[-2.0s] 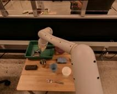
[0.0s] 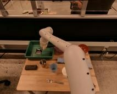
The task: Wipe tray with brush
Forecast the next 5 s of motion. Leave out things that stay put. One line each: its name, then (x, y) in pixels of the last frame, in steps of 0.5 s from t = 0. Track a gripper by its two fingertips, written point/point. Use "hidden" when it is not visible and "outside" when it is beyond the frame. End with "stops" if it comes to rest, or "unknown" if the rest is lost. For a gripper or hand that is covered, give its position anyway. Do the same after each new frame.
black-handled brush: (44, 48) (44, 48) (44, 48) (41, 47) (38, 47) (36, 48) (36, 50) (37, 50) (38, 50) (40, 50) (42, 50)
robot's right gripper: (42, 48)/(41, 47) (42, 47)/(41, 47) (42, 47)/(41, 46) (38, 46)/(38, 45) (36, 46)/(35, 45) (34, 47)/(33, 47) (33, 49)/(32, 48) (34, 50)/(33, 49) (36, 50)/(35, 49) (38, 50)/(37, 49) (39, 50)/(39, 49)

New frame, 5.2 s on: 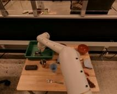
black-handled brush: (42, 50) (42, 49) (42, 48) (40, 47) (38, 47) (37, 48) (37, 49) (38, 50) (41, 50) (43, 49) (42, 48)
green plastic tray: (40, 50) (40, 50) (40, 49) (40, 49) (40, 49) (40, 49) (40, 49) (40, 49) (40, 49) (42, 49) (42, 49)
robot's right gripper: (40, 50)/(39, 49) (40, 49)/(40, 48) (40, 47)/(39, 46) (38, 45)/(38, 45) (36, 46)/(35, 45) (34, 47)/(33, 46) (34, 48)/(34, 48) (35, 49)/(34, 49) (39, 50)/(38, 49) (41, 50)/(41, 49) (41, 48)/(40, 47)

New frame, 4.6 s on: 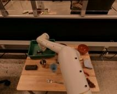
black-handled brush: (43, 49) (42, 48) (40, 47) (39, 47) (39, 48) (41, 49) (43, 48) (42, 47) (40, 46) (38, 46) (39, 47)
robot's right gripper: (42, 49)/(41, 49) (40, 47)/(40, 46) (39, 46)/(38, 45) (38, 46)/(37, 45) (37, 48)/(36, 47) (40, 49)/(39, 48) (41, 48)/(40, 47) (41, 46)/(40, 46) (39, 45)/(38, 45) (36, 46)/(36, 45) (37, 47)/(36, 46)

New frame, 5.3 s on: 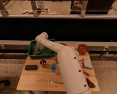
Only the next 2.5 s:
black-handled brush: (41, 48) (42, 46) (42, 45) (41, 44) (41, 43) (40, 43)
robot's right gripper: (39, 47)/(39, 46) (41, 46)/(40, 45) (41, 44)/(41, 44) (41, 43)/(40, 42) (39, 43)/(38, 42) (39, 44)/(35, 40)

